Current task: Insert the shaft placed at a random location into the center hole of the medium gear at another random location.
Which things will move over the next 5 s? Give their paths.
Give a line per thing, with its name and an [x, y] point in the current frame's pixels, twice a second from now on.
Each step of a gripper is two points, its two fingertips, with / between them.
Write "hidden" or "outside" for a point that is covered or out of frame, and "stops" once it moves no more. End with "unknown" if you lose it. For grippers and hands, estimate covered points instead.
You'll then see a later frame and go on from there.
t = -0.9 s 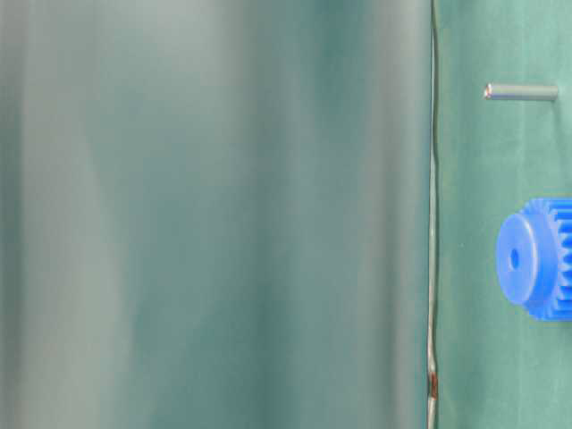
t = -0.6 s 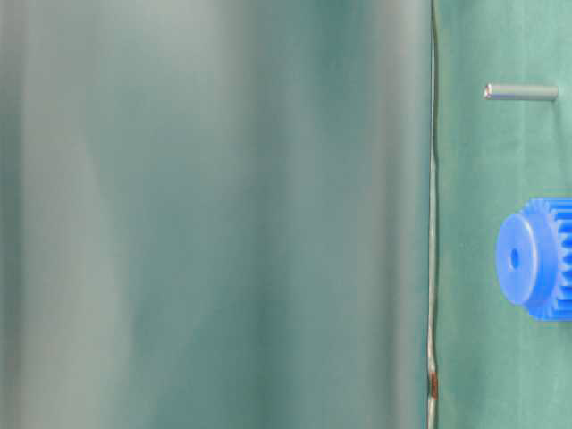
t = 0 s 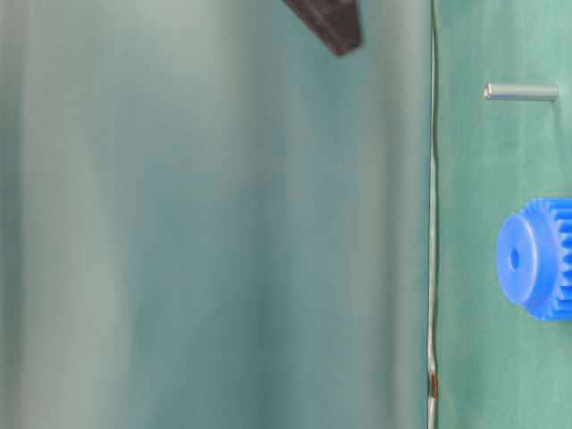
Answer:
silver metal shaft: [521, 92] [521, 92] [521, 92] [520, 91] [493, 97] [446, 98] [435, 124] [439, 197] [450, 241] [463, 252] [476, 263]
black robot gripper: [352, 48]/[340, 54] [465, 97]/[439, 92] [496, 109]/[467, 102] [495, 106]/[481, 103] [466, 109]/[458, 107] [420, 110]/[414, 107] [408, 136]/[402, 134] [410, 210]/[404, 207] [420, 255]/[413, 251] [433, 267]/[427, 263] [447, 278]/[441, 274]

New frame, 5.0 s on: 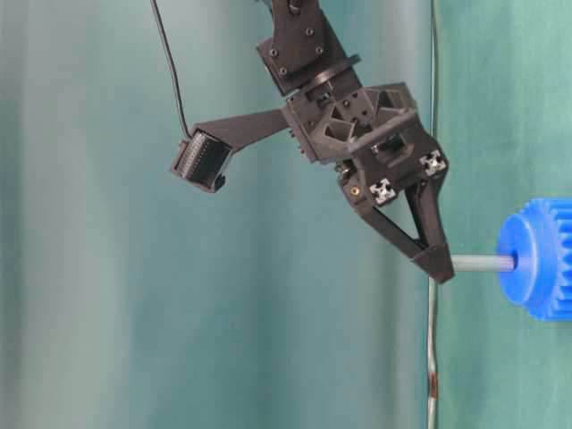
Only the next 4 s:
silver metal shaft: [476, 263] [474, 259] [471, 259] [468, 260] [483, 259] [498, 258] [516, 259] [535, 259] hidden
black robot gripper: [447, 279]/[441, 274] [443, 274]/[437, 270] [439, 276]/[434, 272] [436, 278]/[430, 273] [450, 277]/[445, 272] [467, 275]/[461, 271] [486, 276]/[479, 272] [505, 277]/[498, 272] [513, 285]/[492, 271]

